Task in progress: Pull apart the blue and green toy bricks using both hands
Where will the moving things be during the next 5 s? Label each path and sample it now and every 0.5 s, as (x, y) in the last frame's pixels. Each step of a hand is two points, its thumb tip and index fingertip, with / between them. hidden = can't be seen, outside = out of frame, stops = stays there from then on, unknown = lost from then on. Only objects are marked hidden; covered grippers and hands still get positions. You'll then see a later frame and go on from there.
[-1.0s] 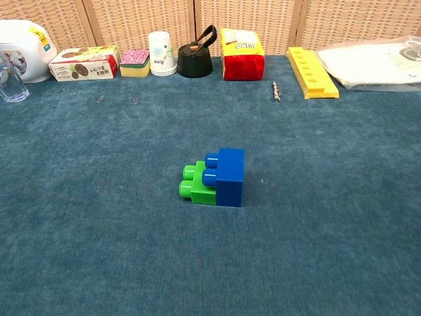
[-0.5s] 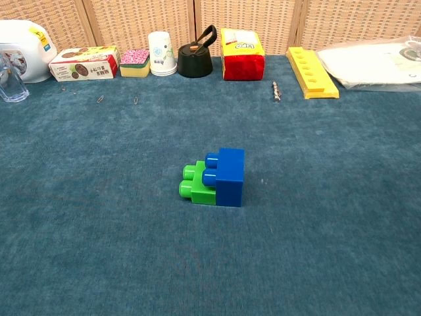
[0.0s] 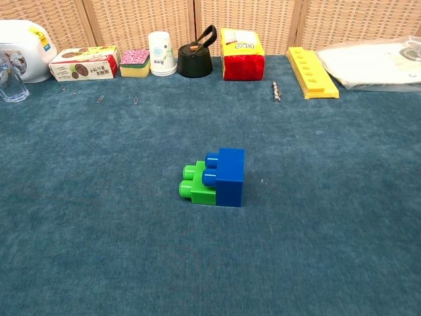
blue toy brick: (226, 176) (226, 176) (226, 176) (226, 176) (225, 175) (223, 167) (219, 168) (211, 165) (224, 136) (233, 103) (240, 82)
green toy brick: (199, 182) (199, 182) (199, 182) (199, 182) (199, 182) (198, 182) (194, 182) (184, 177) (186, 140) (187, 97) (193, 71)
left robot hand: outside outside outside outside outside outside outside outside outside (49, 88)/(78, 26) (124, 83)/(153, 24)
right robot hand: outside (387, 145)/(344, 57) (288, 181)/(249, 90) (244, 189)/(215, 108) (230, 188)/(207, 121) (231, 182)/(216, 134) (225, 188)/(216, 142) (216, 185)/(213, 138) (226, 151)/(231, 110) (233, 115)/(240, 82) (241, 94)/(251, 65)

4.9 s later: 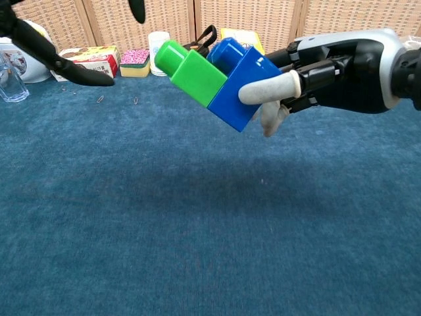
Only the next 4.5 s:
blue toy brick: (239, 84) (245, 75) (248, 79) (252, 87) (265, 115) (287, 153) (295, 171) (280, 163) stops
green toy brick: (192, 72) (196, 63) (194, 75) (170, 71) (89, 88) (78, 132) (110, 155) (171, 163) stops
left robot hand: (112, 82)/(141, 22) (168, 86)/(198, 33) (185, 97)/(200, 56) (166, 93)/(175, 53) (89, 108)/(99, 71) (76, 147)/(86, 118) (106, 170)/(114, 143) (75, 150)/(121, 68) outside outside
right robot hand: (240, 95)/(250, 66) (246, 87)/(257, 58) (250, 89)/(259, 59) (256, 96)/(261, 66) (270, 129)/(270, 89) (293, 170)/(288, 126) (318, 152)/(293, 90) (346, 103)/(332, 49) outside outside

